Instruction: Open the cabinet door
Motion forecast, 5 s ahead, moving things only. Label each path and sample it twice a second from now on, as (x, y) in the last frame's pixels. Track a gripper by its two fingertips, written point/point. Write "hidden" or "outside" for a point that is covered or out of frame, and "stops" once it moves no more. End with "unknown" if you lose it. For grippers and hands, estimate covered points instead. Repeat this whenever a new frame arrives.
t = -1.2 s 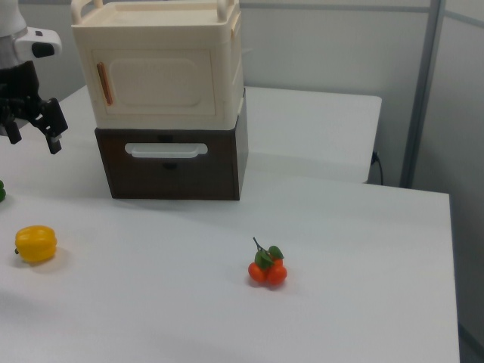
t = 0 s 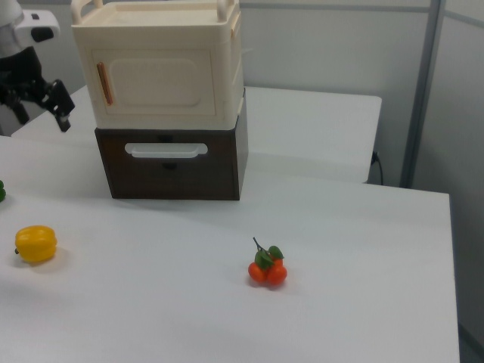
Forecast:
gripper: (66, 129)/(28, 122) (83, 82)/(44, 79) (100, 69)/(63, 67) (108, 71)/(78, 69) (107, 77)/(88, 77) (110, 77)/(91, 78) (111, 79)/(93, 80) (108, 79)/(98, 80) stops

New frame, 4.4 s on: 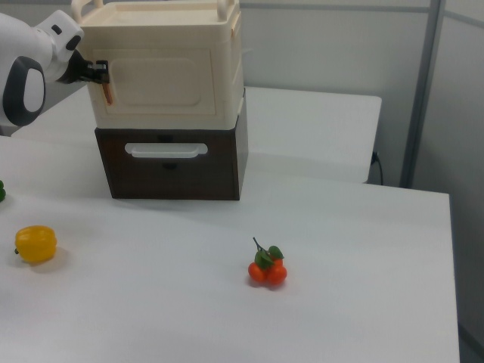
cream cabinet door with copper handle: (155, 82) (154, 84) (154, 85) (153, 86) (152, 87) (153, 89) (153, 92) (154, 94) (161, 100) (168, 105) (173, 106)
gripper: (107, 79)/(102, 80) (106, 80)/(100, 81) (113, 73)/(95, 74) (120, 69)/(89, 70) (123, 68)/(89, 63) (114, 72)/(84, 62) (126, 83)/(99, 74) (133, 92)/(109, 84) (143, 101)/(120, 94) (146, 99)/(120, 92) (142, 99)/(113, 93)

